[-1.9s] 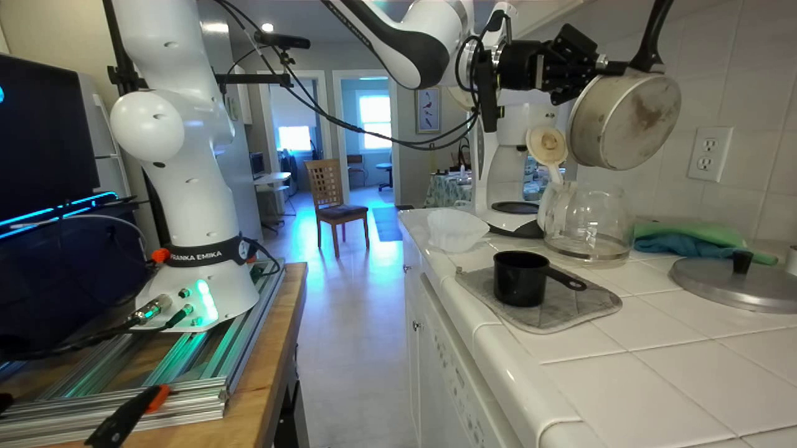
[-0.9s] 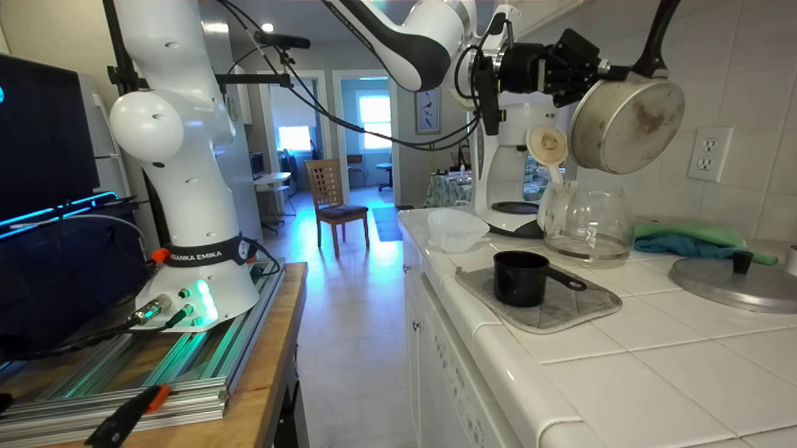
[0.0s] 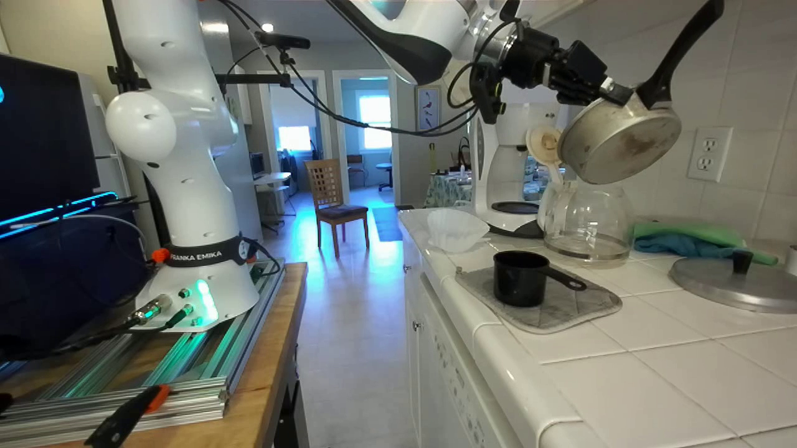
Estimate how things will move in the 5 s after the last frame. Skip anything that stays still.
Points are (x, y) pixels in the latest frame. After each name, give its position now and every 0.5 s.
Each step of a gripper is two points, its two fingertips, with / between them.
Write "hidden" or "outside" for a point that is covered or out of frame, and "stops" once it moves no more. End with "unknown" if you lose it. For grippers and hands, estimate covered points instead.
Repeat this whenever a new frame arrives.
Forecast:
metal pan with black handle: (628, 128) (618, 128) (614, 133) (622, 135) (639, 142) (656, 159) (673, 198) (692, 241) (710, 285) (711, 299) (712, 314)
gripper: (628, 98)/(626, 101) (621, 107)/(620, 108) (610, 122)/(609, 123) (621, 125)/(620, 125) (636, 133)/(636, 132) (651, 155)/(651, 153) (697, 184)/(697, 182) (723, 247)/(722, 243) (728, 287)/(727, 283) (729, 318)/(728, 314) (733, 330)/(731, 326)

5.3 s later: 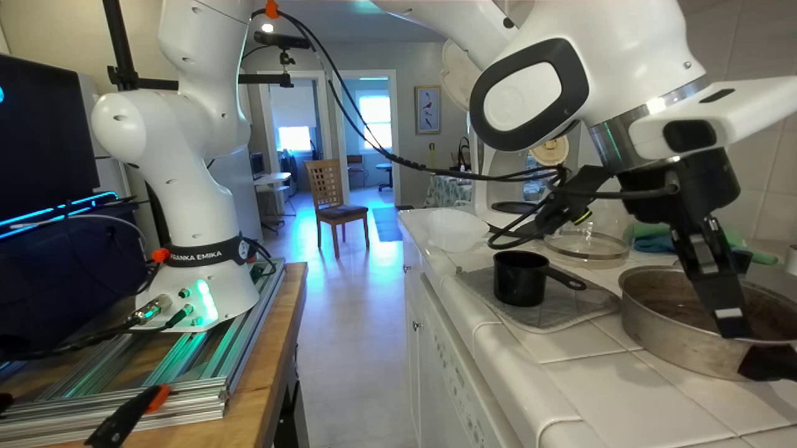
cream hinged carafe lid: (547, 146) (547, 146) (547, 146) (547, 146) (547, 146) (547, 146) (547, 146) (547, 146) (547, 145) (552, 144) (580, 176)
gripper: (737, 335)/(734, 326) (740, 344)/(731, 320) (719, 282)/(699, 247) (634, 208)/(617, 192) (568, 181)/(548, 176) (543, 177)/(517, 177) (541, 169)/(509, 173) (548, 157)/(513, 164) (555, 149)/(521, 158) (575, 130)/(538, 145) (614, 98)/(572, 122)

